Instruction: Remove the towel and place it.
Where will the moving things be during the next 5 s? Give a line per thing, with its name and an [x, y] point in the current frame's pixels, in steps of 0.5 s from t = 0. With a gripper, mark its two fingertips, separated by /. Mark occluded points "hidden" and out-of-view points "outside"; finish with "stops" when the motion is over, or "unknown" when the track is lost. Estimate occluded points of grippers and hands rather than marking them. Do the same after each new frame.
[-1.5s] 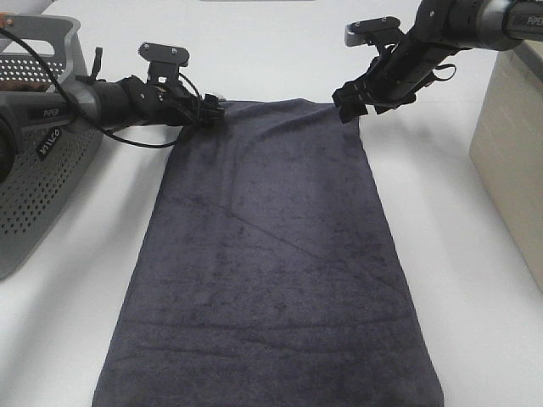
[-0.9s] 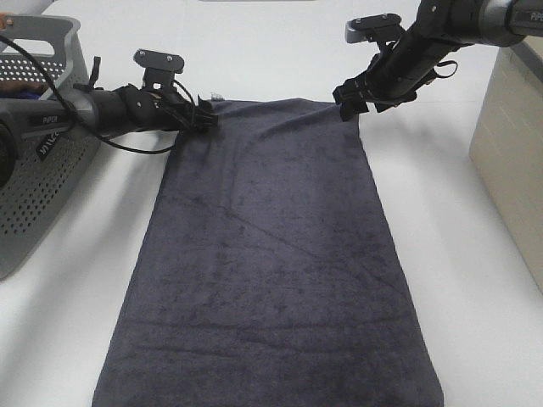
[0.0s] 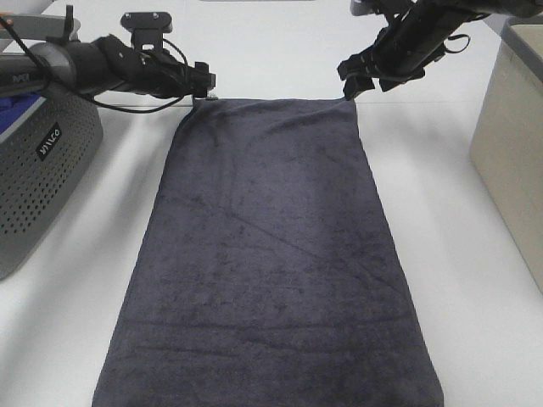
left gripper: [213, 85]/[201, 96] [220, 67]/[171, 64] outside outside outside outside outside outside outside outside outside
right gripper: [348, 99]/[384, 91] [365, 59]/[405, 52] [406, 22]/[457, 19] outside outside outside outside outside outside outside outside

